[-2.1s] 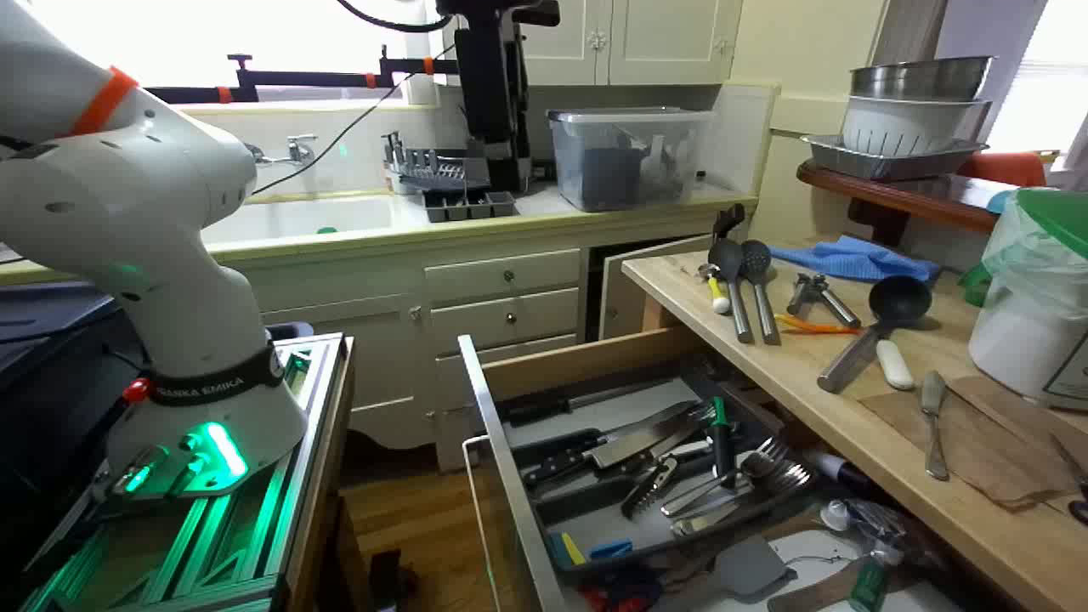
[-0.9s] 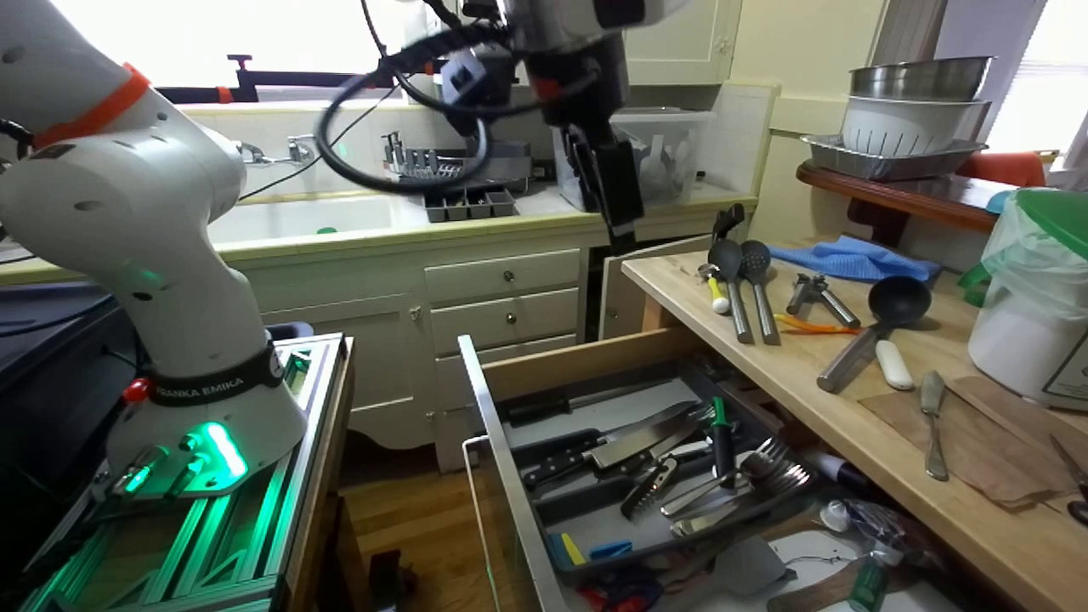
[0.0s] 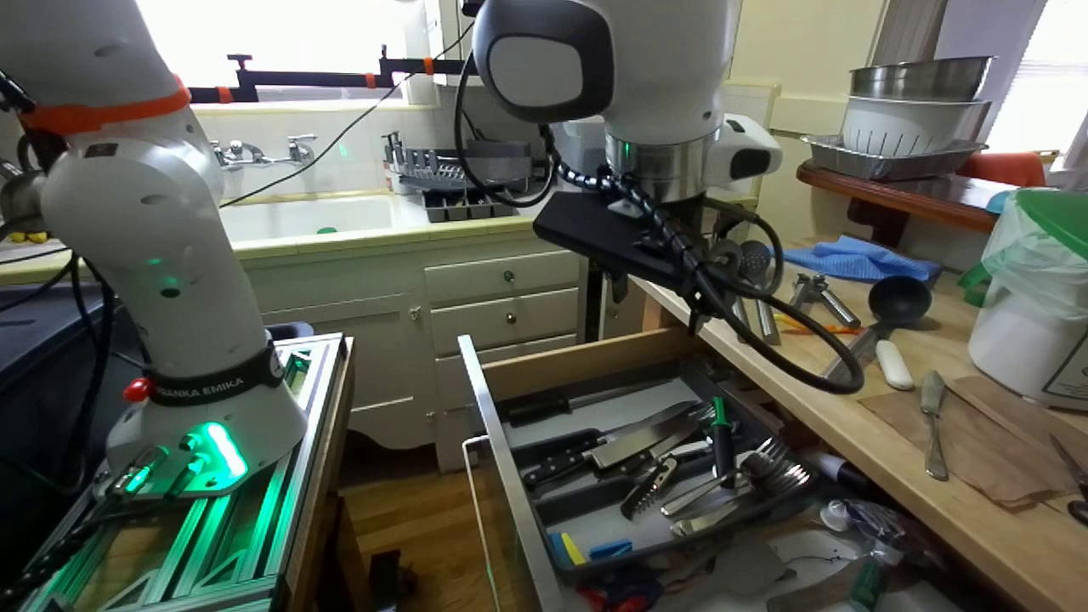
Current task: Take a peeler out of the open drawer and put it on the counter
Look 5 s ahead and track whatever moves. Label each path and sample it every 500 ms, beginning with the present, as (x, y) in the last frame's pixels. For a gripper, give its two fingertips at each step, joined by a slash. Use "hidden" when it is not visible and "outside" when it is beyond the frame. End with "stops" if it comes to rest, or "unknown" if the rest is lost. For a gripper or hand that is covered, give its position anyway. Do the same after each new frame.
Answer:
gripper: (691, 331)/(622, 301) (696, 333)/(625, 304) (715, 336)/(643, 320) (737, 379)/(666, 368) (748, 406)/(679, 395) (743, 402)/(675, 391) (716, 419)/(656, 409) (730, 437)/(670, 430) (746, 434)/(687, 430) (736, 437)/(704, 435) (733, 441)/(699, 438)

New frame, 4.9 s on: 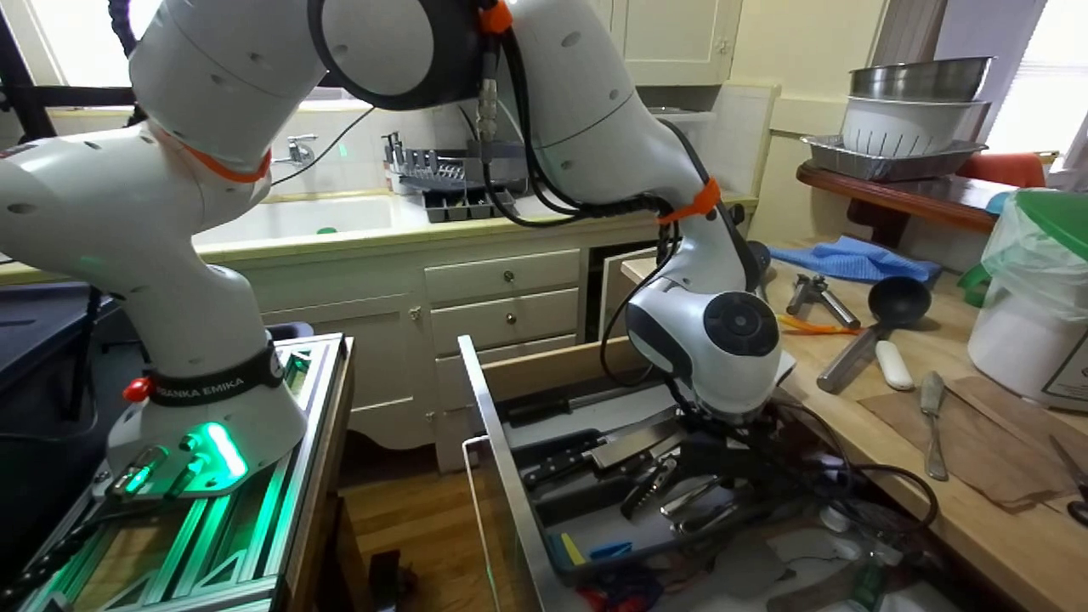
black and green peeler: hidden hidden hidden hidden hidden (733, 279) (831, 294) (849, 298) (867, 309) (897, 333) (924, 358)
silver fork: (724, 476) (718, 475) (695, 462) stops
gripper: (731, 439)/(705, 437) (724, 445)/(703, 443) (696, 415)/(677, 412) (669, 369)/(649, 365) (648, 321)/(627, 317) (731, 271)/(705, 268) (853, 283)/(821, 277) (864, 289)/(832, 282) (880, 298)/(848, 292) (903, 324)/(872, 320) (936, 358)/(904, 356)

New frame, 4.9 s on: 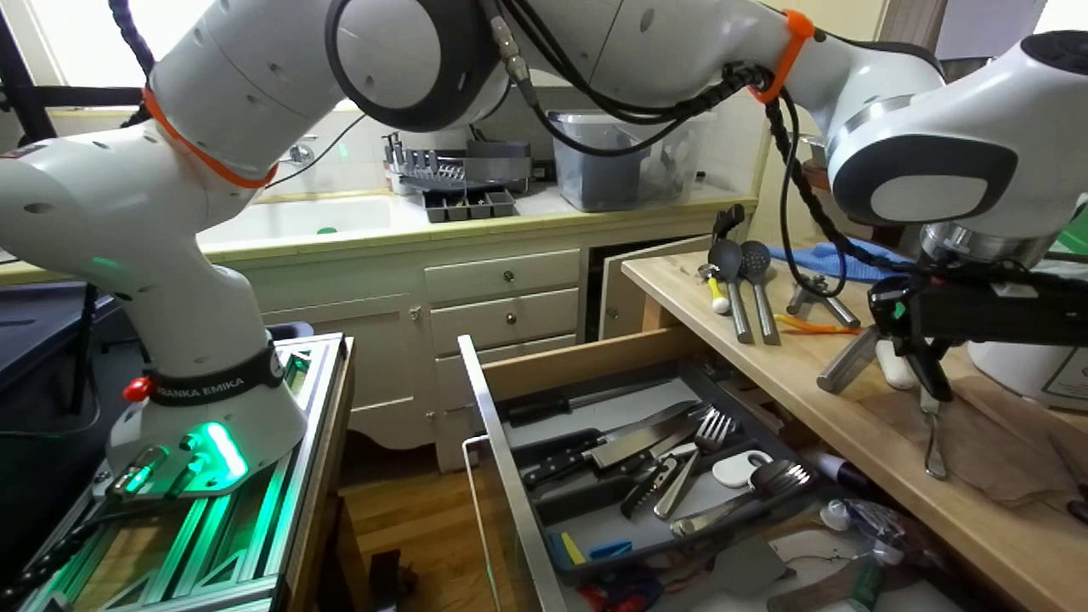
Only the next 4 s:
gripper: (932, 357)/(900, 354) (946, 353)/(914, 352) (942, 363)/(910, 362) (931, 345)/(902, 345) (936, 347)/(906, 346) (929, 347)/(899, 345) (935, 351)/(889, 348) (956, 319)/(877, 317) (959, 256)/(872, 247)

